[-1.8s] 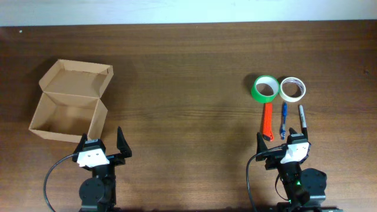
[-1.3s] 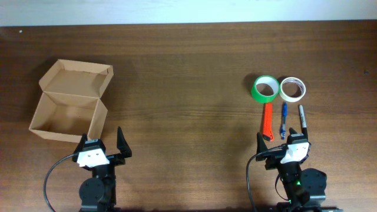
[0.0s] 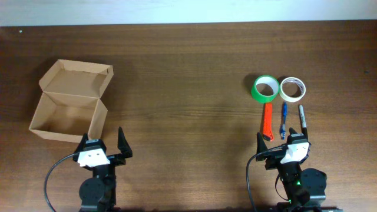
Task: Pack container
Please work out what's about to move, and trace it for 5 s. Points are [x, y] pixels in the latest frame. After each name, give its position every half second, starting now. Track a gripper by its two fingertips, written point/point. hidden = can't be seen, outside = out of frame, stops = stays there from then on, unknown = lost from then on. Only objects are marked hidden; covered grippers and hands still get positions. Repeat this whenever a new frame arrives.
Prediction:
open cardboard box: [72, 101] [72, 101] [72, 101] [72, 101] [72, 101] [72, 101] [72, 102] [75, 102] [97, 75] [132, 41] [196, 57]
robot's left gripper: [88, 134]/[119, 128] [101, 133]/[128, 129] [79, 92]/[113, 85] [66, 82]/[98, 72] [77, 107]/[106, 104] [89, 117]/[105, 116] [96, 112]/[103, 111] [102, 115]/[102, 115] [131, 83]/[131, 83] [162, 48]/[163, 48] [217, 83]/[217, 83]
robot's right gripper: [259, 133]/[289, 129] [259, 133]/[288, 128] [276, 107]/[310, 104] [299, 73]/[334, 74] [306, 81]/[336, 92] [325, 87]/[352, 104] [324, 87]/[351, 104] [324, 87]/[351, 104] [324, 87]/[351, 104] [324, 87]/[351, 105] [323, 89]/[350, 107]

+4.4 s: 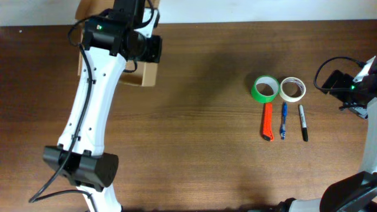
open cardboard box: [118, 38] [186, 53] [210, 78] [218, 78] [221, 81] [220, 87] stops
robot's left gripper: [155, 50]/[155, 50] [209, 74]/[209, 74] [230, 102]/[230, 102] [243, 102]/[243, 102] [237, 109]/[237, 109] [235, 108]/[239, 111] [230, 96]/[243, 105] [175, 43]/[193, 49] [69, 40]/[93, 36] [55, 46]/[88, 40] [55, 46]/[88, 40]
robot's right gripper: [324, 87]/[351, 105] [323, 89]/[350, 107] [323, 89]/[349, 107] [322, 89]/[348, 107] [322, 89]/[348, 107] [322, 89]/[348, 107] [322, 89]/[348, 107] [323, 86]/[350, 104] [312, 92]/[332, 104] [278, 95]/[294, 100] [275, 86]/[290, 91]

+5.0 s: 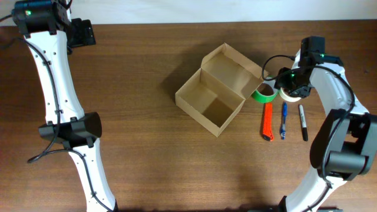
green tape roll: [265, 89] [265, 87] [266, 84] [273, 72] [281, 60] [269, 53] [235, 62] [213, 80] [202, 90] stops
robot's right gripper: [275, 86]/[290, 91] [271, 92]/[277, 94] [276, 83]/[277, 84] [285, 77]/[286, 78] [309, 63]/[310, 63] [281, 47]/[281, 47] [237, 61]/[237, 61] [215, 77]/[215, 77] [211, 84]/[211, 84] [210, 89]/[210, 89] [212, 85]/[213, 85]

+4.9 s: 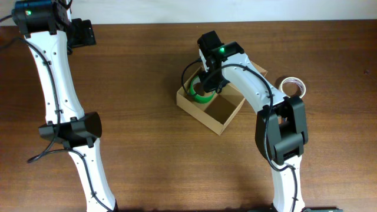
white tape roll: [292, 89] [292, 89] [292, 89] hidden hidden [292, 89] [292, 89] [292, 89] [292, 80] [266, 61] [210, 74]
robot's right gripper: [213, 85]/[213, 85] [211, 87]/[214, 86] [211, 83]/[214, 81] [236, 37]/[245, 34] [338, 73]/[353, 79] [308, 94]/[319, 100] [300, 87]/[309, 94] [295, 94]/[302, 100] [296, 95]/[296, 95] [294, 39]/[295, 39] [221, 66]/[221, 66]

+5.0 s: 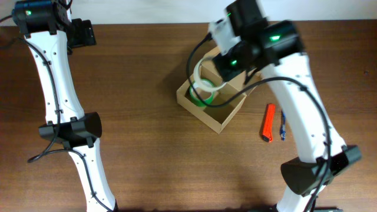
white tape roll: [210, 74] [213, 88] [217, 99] [221, 102] [224, 101] [226, 103] [229, 106] stops
robot's right gripper: [221, 66]/[221, 66] [223, 87]/[224, 87] [225, 95]/[226, 95] [229, 97]/[229, 97] [234, 97]/[235, 97] [236, 100]/[236, 100] [234, 101]/[239, 98] [233, 101]/[240, 98] [228, 97]/[235, 94] [226, 93]/[226, 93] [218, 99]/[218, 99]

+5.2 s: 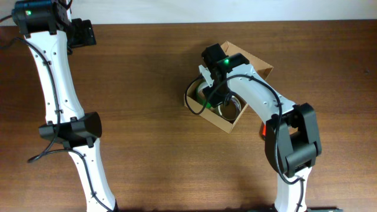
robot's right gripper: [217, 100]/[217, 100] [216, 100]/[216, 100] [214, 87]/[214, 87] [218, 93]/[218, 93] [219, 102]/[219, 102] [218, 97]/[218, 97] [227, 66]/[227, 66] [324, 65]/[331, 65] [287, 124]/[299, 128] [270, 119]/[282, 123] [266, 125]/[273, 128]

